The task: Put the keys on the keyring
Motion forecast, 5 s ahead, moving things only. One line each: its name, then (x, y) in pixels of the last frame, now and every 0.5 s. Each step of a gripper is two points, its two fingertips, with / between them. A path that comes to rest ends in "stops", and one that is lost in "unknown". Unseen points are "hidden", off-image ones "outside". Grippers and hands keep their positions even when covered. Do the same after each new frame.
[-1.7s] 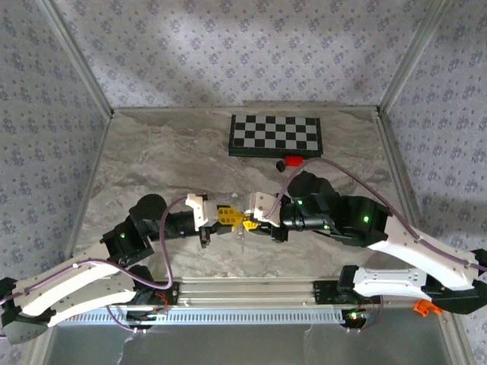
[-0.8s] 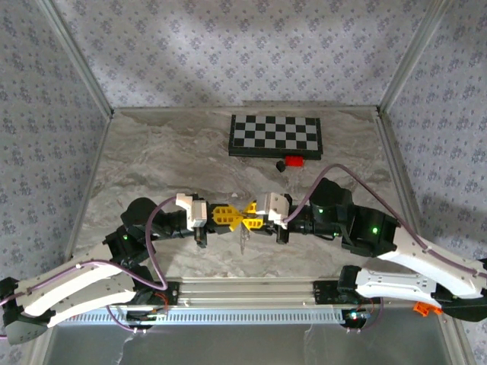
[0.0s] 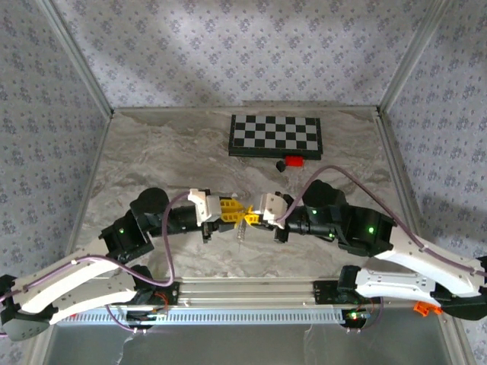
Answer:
key with light blue head: (255, 213) (250, 215) (251, 214) (248, 214) (242, 211) (244, 214) stops
robot's right gripper: (245, 215)/(246, 214) (245, 217)/(245, 216) (249, 216)/(250, 212) (245, 216)/(245, 216) (254, 220)/(256, 210) (248, 221)/(250, 211) (244, 220)/(245, 213) (246, 216)/(246, 215) (246, 217)/(246, 216) (244, 217)/(245, 210) (246, 215)/(246, 214)

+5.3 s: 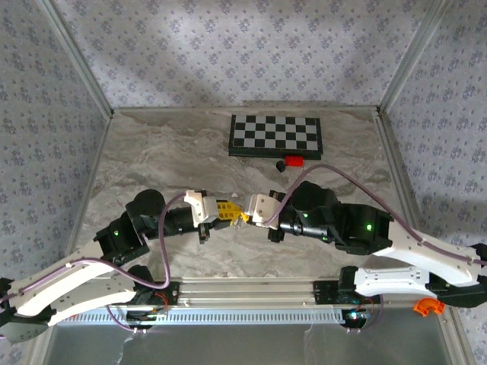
metal plate with keyrings: (238, 226) (243, 231) (249, 234) (242, 228) (245, 233) (249, 231) (248, 233) (247, 234) (246, 233) (246, 228) (247, 233)

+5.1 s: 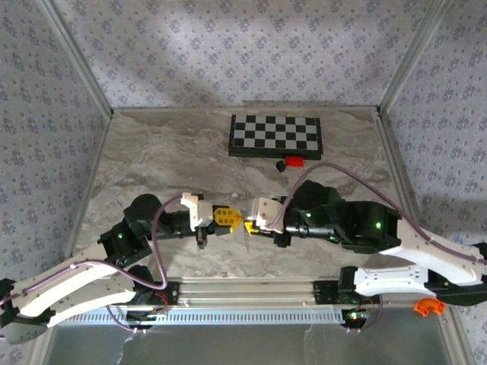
metal plate with keyrings: (247, 235) (232, 242) (236, 241) (240, 240) (238, 240) (244, 232) (238, 235) (241, 232) (245, 229) (245, 233) (246, 236)

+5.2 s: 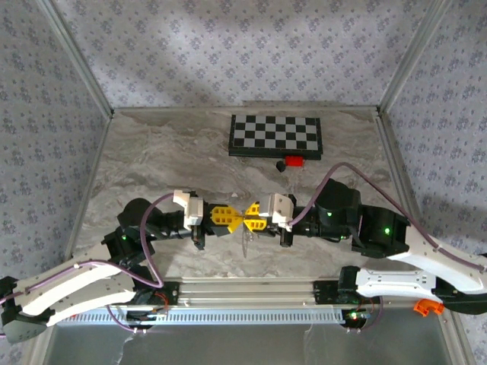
metal plate with keyrings: (247, 237) (241, 239) (235, 242) (233, 243) (243, 239) (237, 237) (237, 237) (240, 237) (243, 235) (249, 221) (264, 198)
key with light blue head: (250, 217) (250, 219) (250, 220) (249, 221) (248, 222) (246, 223) (246, 222) (249, 219) (255, 214) (256, 208) hidden
robot's left gripper: (241, 216)/(242, 216) (241, 217)/(241, 217) (241, 218)/(241, 218) (242, 222)/(242, 222) (240, 218)/(240, 219) (239, 215)/(239, 215) (239, 215)/(239, 215) (240, 217)/(240, 217) (243, 215)/(243, 216) (245, 206)/(247, 212) (234, 192)/(251, 218)
robot's right gripper: (245, 221)/(246, 214) (247, 220)/(248, 215) (246, 219)/(246, 218) (244, 223)/(244, 222) (250, 232)/(252, 218) (246, 233)/(248, 219) (242, 229)/(243, 221) (245, 220)/(245, 219) (251, 214)/(251, 213) (254, 201)/(254, 200) (272, 178)/(272, 177)

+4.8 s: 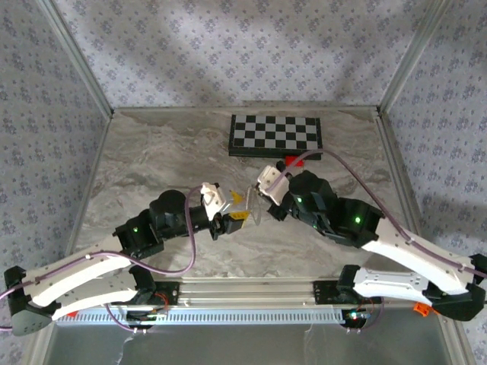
metal plate with keyrings: (253, 205) (280, 186) (272, 176) (270, 180) (267, 184) (269, 190) (287, 203) (289, 208) (272, 208) stops
robot's left gripper: (241, 199)/(248, 212) (230, 191)/(249, 216) stops
robot's right gripper: (260, 186)/(261, 186) (276, 172)/(276, 172) (270, 166)/(271, 166) (268, 173)/(268, 173) (266, 185)/(267, 185) (269, 192)/(269, 192) (275, 205)/(276, 205) (278, 222)/(279, 221) (280, 236)/(281, 236) (278, 239)/(279, 239) (280, 239)/(288, 238)

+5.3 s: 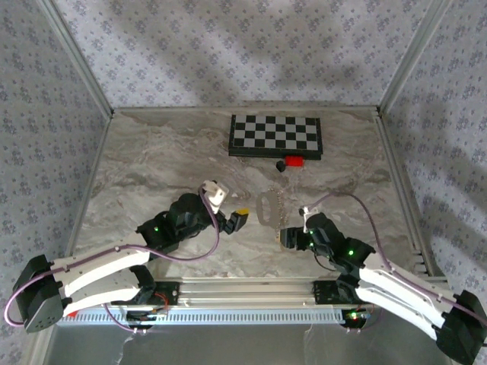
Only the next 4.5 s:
robot's left gripper: (224, 190)/(246, 208) (189, 179)/(218, 186) (142, 191)/(173, 188) (124, 200)/(156, 193) (124, 203)/(153, 197) (122, 199)/(150, 192) (126, 188)/(153, 182) (126, 182)/(153, 176) (127, 177)/(154, 170) (128, 175)/(155, 169)
robot's right gripper: (282, 232)/(297, 230) (294, 210)/(321, 205) (321, 197)/(352, 197) (325, 199)/(357, 198) (320, 205)/(350, 202) (324, 201)/(353, 199) (323, 194)/(351, 193) (324, 181)/(351, 181) (330, 170)/(357, 173) (330, 172)/(356, 175)

